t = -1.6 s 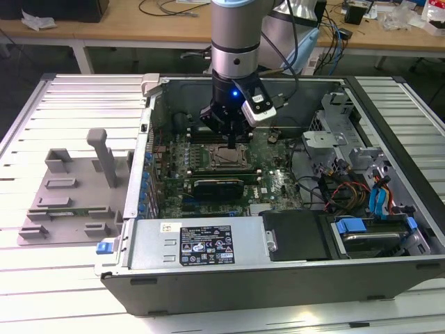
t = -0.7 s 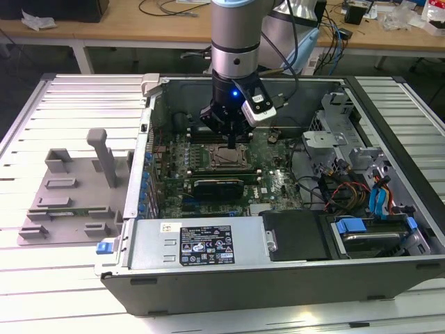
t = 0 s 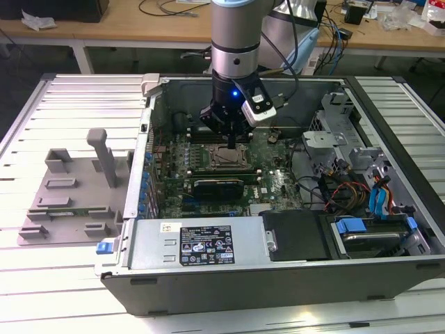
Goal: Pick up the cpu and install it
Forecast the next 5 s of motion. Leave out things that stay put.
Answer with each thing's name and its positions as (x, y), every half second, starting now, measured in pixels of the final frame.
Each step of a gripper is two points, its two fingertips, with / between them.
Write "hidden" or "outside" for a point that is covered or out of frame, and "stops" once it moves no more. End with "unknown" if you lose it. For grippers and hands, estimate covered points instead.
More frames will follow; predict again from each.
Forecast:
gripper: (232, 148)/(231, 148) (232, 148)/(231, 148) (232, 152)/(232, 152) (233, 156)/(232, 156) (233, 159)/(233, 159) (232, 160)/(232, 160) (226, 161)/(225, 161) (222, 163)/(222, 164) (219, 166)/(219, 166) stops

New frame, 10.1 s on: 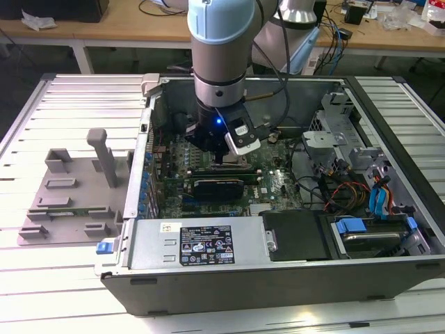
gripper: (220, 161)/(219, 161) (219, 163)/(218, 163) (213, 164)/(213, 164) stops

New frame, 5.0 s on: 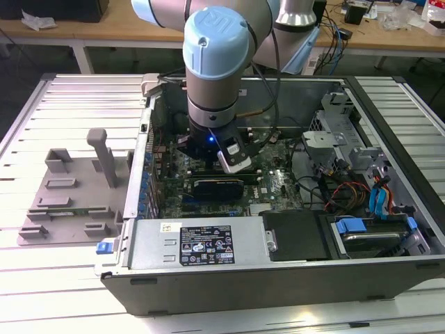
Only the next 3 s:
gripper: (210, 166)/(210, 166) (209, 166)/(209, 166) (210, 158)/(210, 158) (212, 159)/(212, 159) (218, 159)/(218, 159) (228, 154)/(227, 154) (236, 148)/(236, 148)

